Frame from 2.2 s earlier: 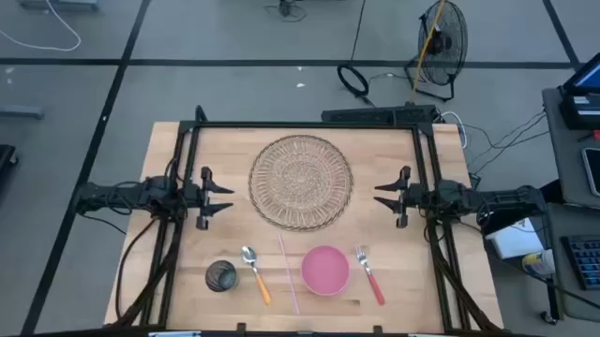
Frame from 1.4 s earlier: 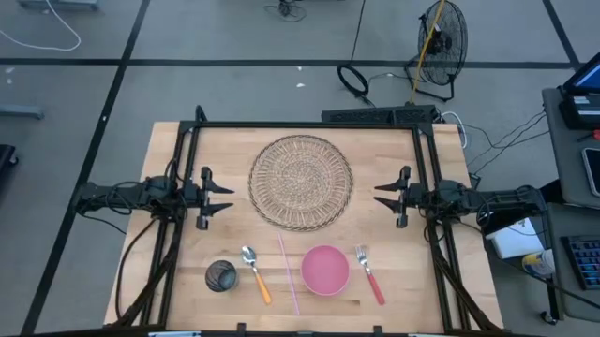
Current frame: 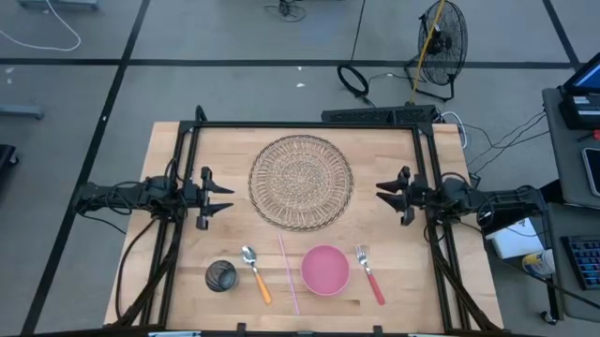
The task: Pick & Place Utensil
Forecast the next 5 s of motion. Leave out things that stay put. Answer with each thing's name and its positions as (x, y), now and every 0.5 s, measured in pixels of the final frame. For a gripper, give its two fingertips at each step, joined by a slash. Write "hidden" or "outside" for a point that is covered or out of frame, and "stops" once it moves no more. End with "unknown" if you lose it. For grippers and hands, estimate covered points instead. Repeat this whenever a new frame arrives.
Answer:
pink bowl: (324, 271) (324, 271) (324, 271) (324, 271) (324, 271) (324, 271) (324, 271) (327, 270) (330, 269) (331, 264) (328, 245)
robot's right gripper: (375, 196)/(374, 189) (377, 199)/(376, 192) (374, 203)/(373, 196) (369, 207)/(367, 200) (346, 225)/(343, 214) (344, 241)/(343, 230) (337, 251)/(337, 238) (336, 255)/(338, 245) (336, 255)/(337, 247) (336, 247)/(336, 245) (335, 245)/(335, 245)

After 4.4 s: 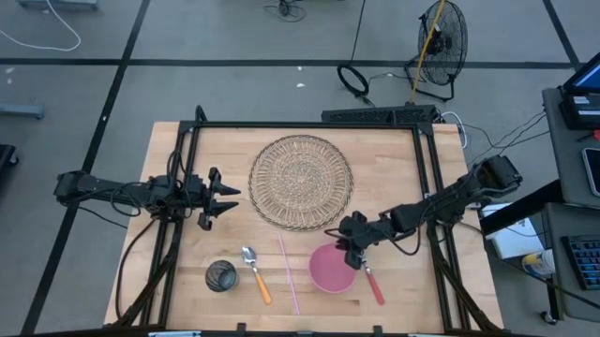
pink bowl: (332, 268) (329, 249) (326, 230) (323, 211) (318, 201) (312, 191) (307, 183) stops
robot's left gripper: (241, 193)/(239, 203) (241, 192)/(239, 203) (241, 192)/(239, 202) (241, 192)/(239, 202) (241, 187)/(240, 197) (247, 171)/(249, 181) (254, 172)/(257, 181) (255, 171)/(258, 181) (255, 172)/(258, 182) (267, 166)/(271, 174) (284, 159)/(288, 168)
robot's right gripper: (336, 247)/(336, 244) (336, 246)/(336, 246) (330, 235)/(330, 235) (328, 191)/(328, 191) (331, 165)/(331, 165) (319, 162)/(319, 162) (318, 164)/(318, 164) (317, 166)/(319, 163) (316, 163)/(320, 157) (328, 156)/(332, 149) (351, 184)/(352, 174)

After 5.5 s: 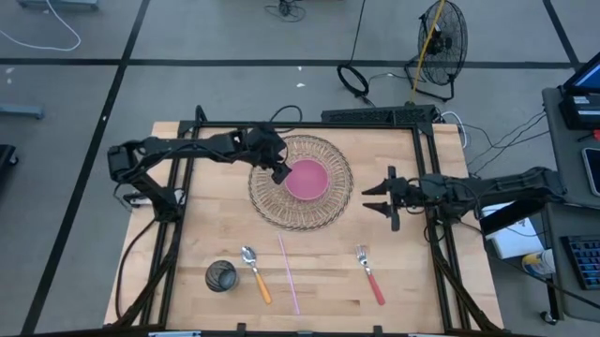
robot's left gripper: (283, 159)/(291, 170) (287, 166)/(294, 175) stops

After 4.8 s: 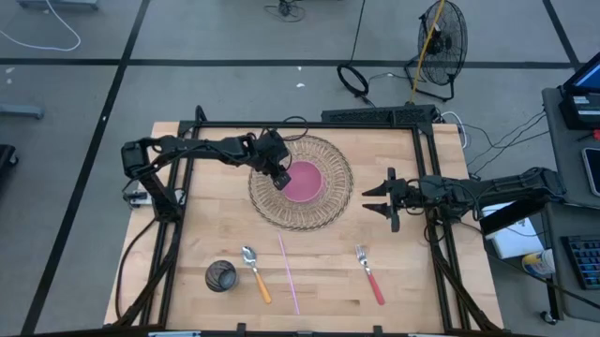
pink bowl: (301, 182) (301, 182) (298, 185) (296, 186) (296, 186) (296, 186) (295, 186) (290, 184) (281, 181) stops
robot's left gripper: (284, 171)/(287, 174) (285, 170)/(288, 173) (286, 171)/(287, 171) (287, 170)/(287, 171) (287, 170)/(288, 171) (287, 170)/(288, 171) (287, 170)/(288, 171) (281, 167)/(282, 167) (269, 164)/(269, 164) stops

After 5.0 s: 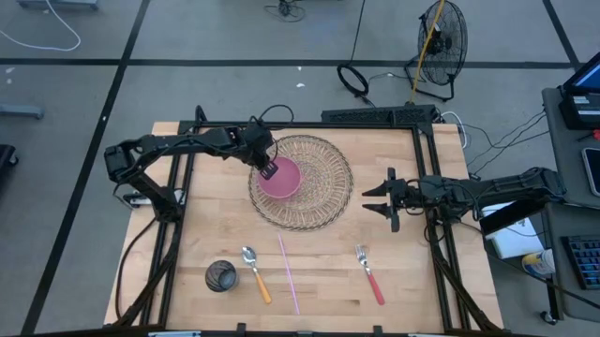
robot's left gripper: (267, 160)/(268, 161) (266, 155)/(274, 163) (265, 144)/(274, 154) (257, 169)/(261, 187) (258, 199)/(259, 219) (250, 187)/(255, 206) stops
robot's right gripper: (363, 205)/(363, 195) (363, 205)/(363, 195) (363, 205)/(363, 195) (360, 211)/(359, 201) (355, 232)/(352, 222) (362, 246)/(360, 236) (364, 255)/(365, 247) (371, 266)/(375, 261) (368, 273)/(372, 267) stops

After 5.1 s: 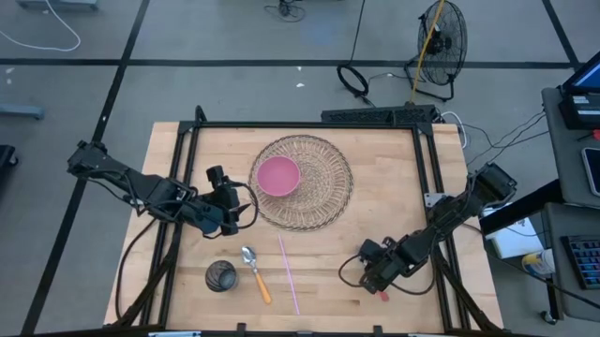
fork with red handle: (372, 274) (372, 270) (343, 256) (317, 251) (310, 251) (310, 251) (312, 250) (315, 257) (317, 262) stops
robot's left gripper: (247, 184)/(252, 203) (247, 184)/(252, 203) (247, 184)/(252, 203) (247, 184)/(252, 203) (247, 186)/(252, 204) (247, 186)/(252, 205) (247, 187)/(252, 206) (247, 187)/(252, 206) (252, 194)/(255, 214) (288, 228)/(283, 248) (309, 245)/(304, 263)
robot's right gripper: (367, 270)/(370, 266) (363, 264)/(363, 263) (334, 254)/(334, 253) (309, 249)/(309, 248) (303, 248)/(303, 247) (304, 253)/(304, 250) (311, 253)/(310, 246) (317, 263)/(316, 261) (313, 267)/(309, 259) (331, 265)/(327, 253) (356, 247)/(355, 235)

